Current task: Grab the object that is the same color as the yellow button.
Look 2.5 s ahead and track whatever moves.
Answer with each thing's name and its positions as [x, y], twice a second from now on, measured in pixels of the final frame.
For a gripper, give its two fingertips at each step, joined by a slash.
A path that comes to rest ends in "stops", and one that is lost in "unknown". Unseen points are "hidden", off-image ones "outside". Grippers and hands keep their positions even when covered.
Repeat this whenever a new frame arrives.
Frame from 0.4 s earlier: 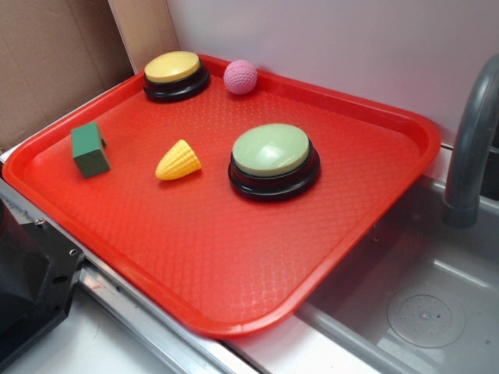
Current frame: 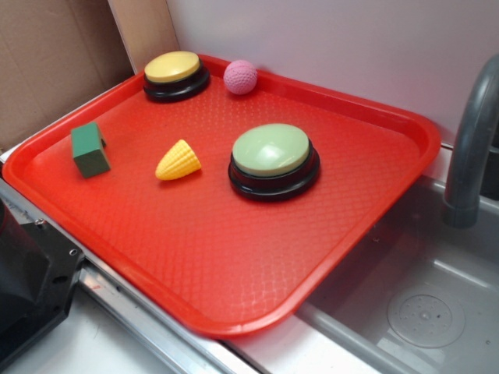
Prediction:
yellow toy corn: [179, 162] [179, 162] [179, 162] [179, 162] [168, 161] [157, 159]
robot's right gripper: outside [116, 75]/[147, 98] [187, 128]/[213, 157] [160, 130]/[185, 153] [178, 162]/[200, 184] [151, 136]/[173, 154]

